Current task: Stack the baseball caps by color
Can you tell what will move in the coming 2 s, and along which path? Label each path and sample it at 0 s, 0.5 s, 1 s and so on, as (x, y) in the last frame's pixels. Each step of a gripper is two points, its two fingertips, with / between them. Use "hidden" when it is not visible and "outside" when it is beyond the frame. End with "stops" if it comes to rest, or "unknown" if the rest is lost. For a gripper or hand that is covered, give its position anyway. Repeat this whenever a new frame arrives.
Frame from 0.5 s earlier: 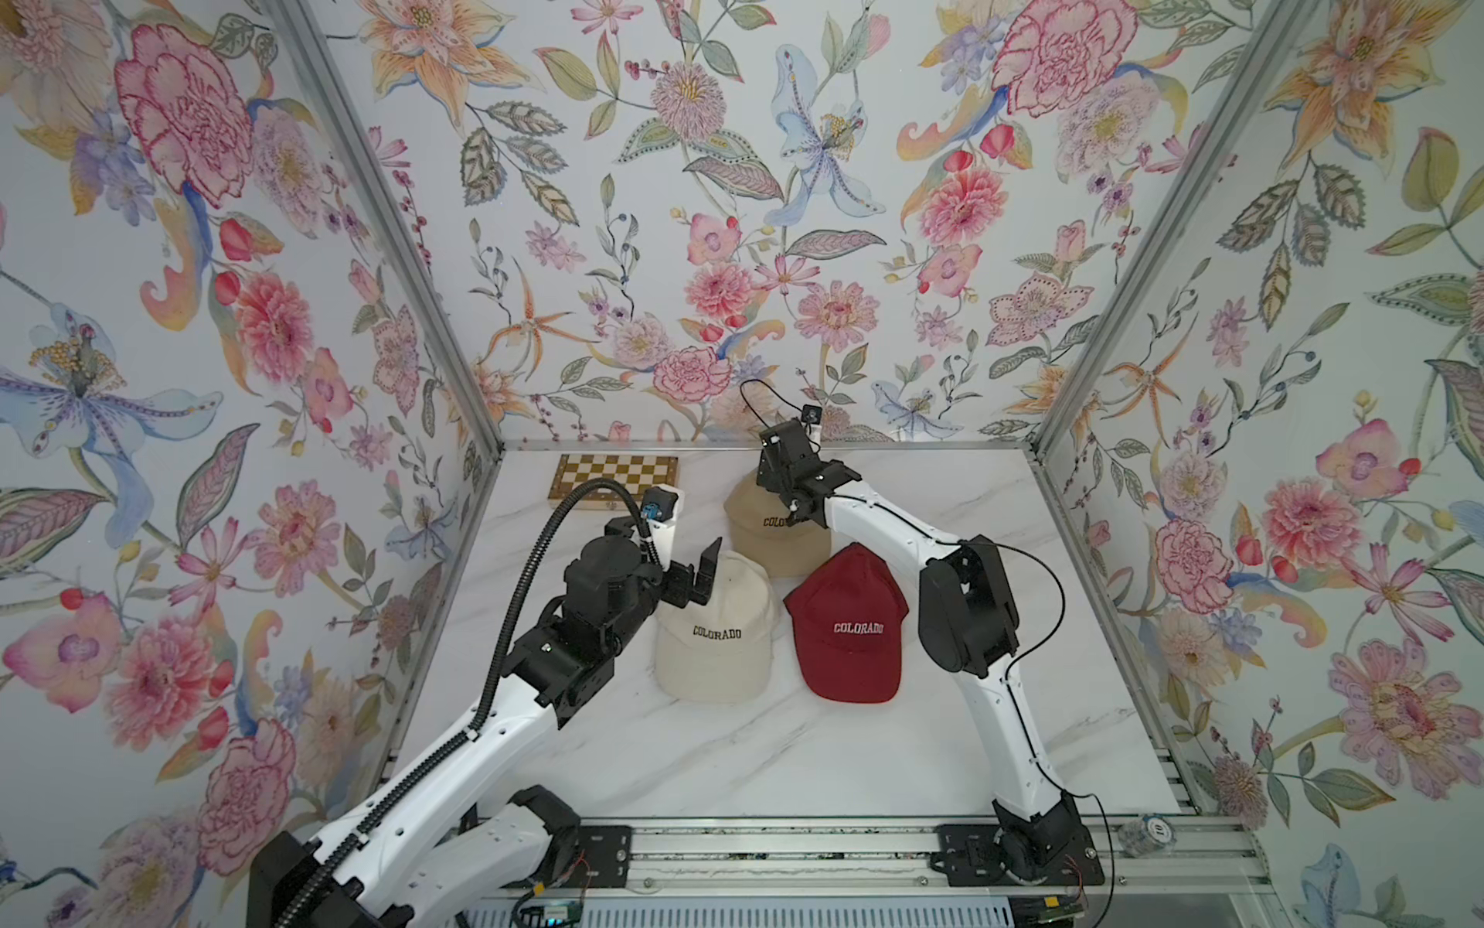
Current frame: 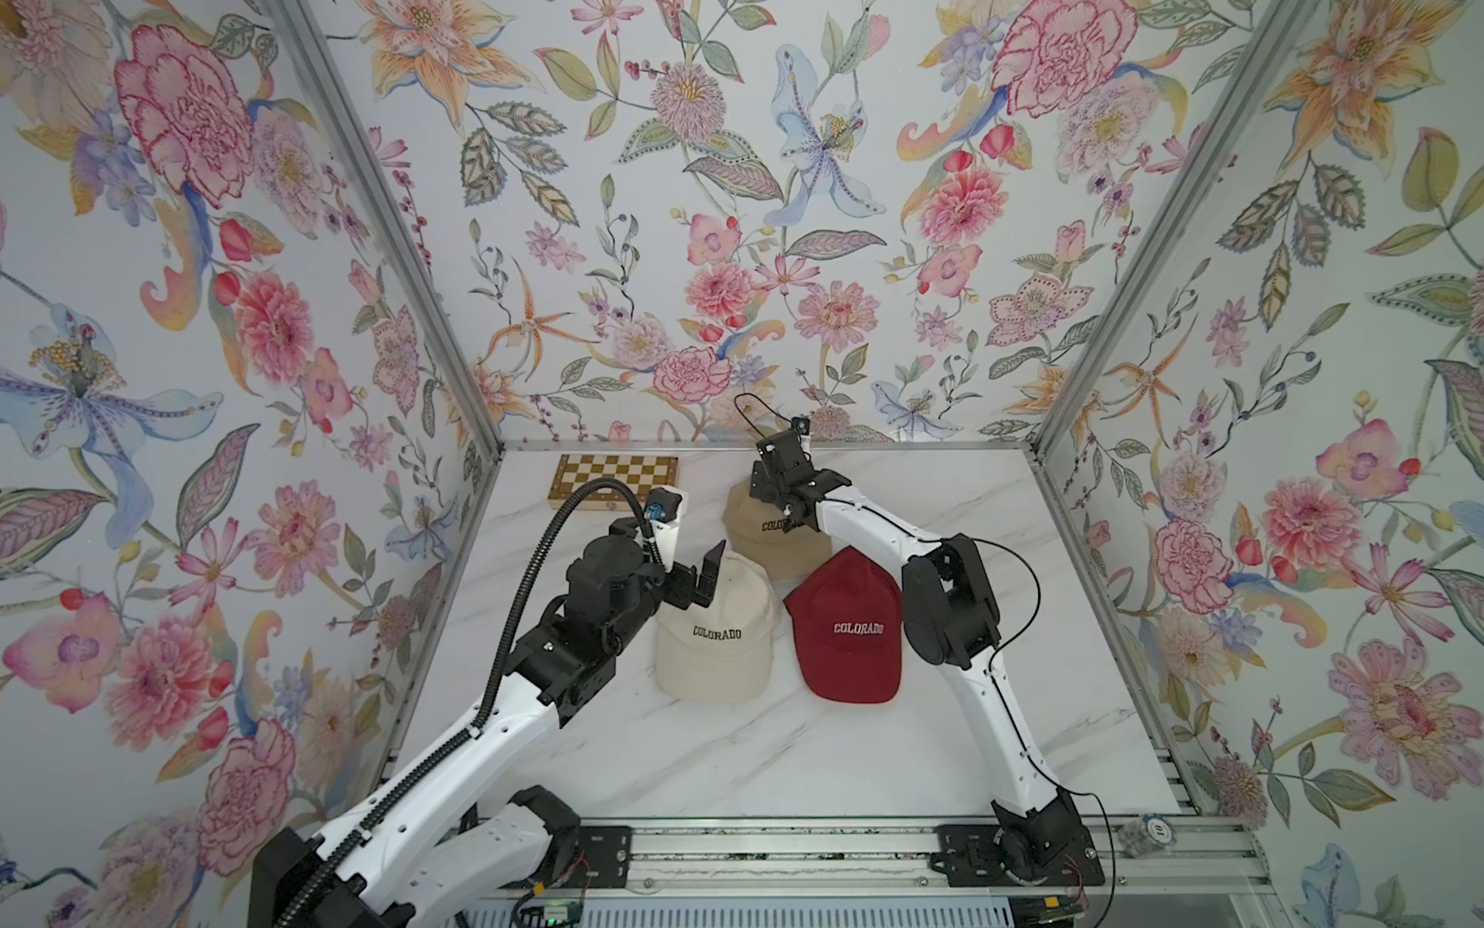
robot's left gripper: (661, 518)/(724, 544) (663, 511)/(726, 538) (595, 504)/(666, 514) (522, 594)/(588, 581) (514, 596)/(576, 582)
robot's right gripper: (764, 473)/(813, 479) (763, 468)/(814, 472) (834, 429)/(897, 427) (953, 578)/(1017, 585) (959, 575)/(1019, 583)

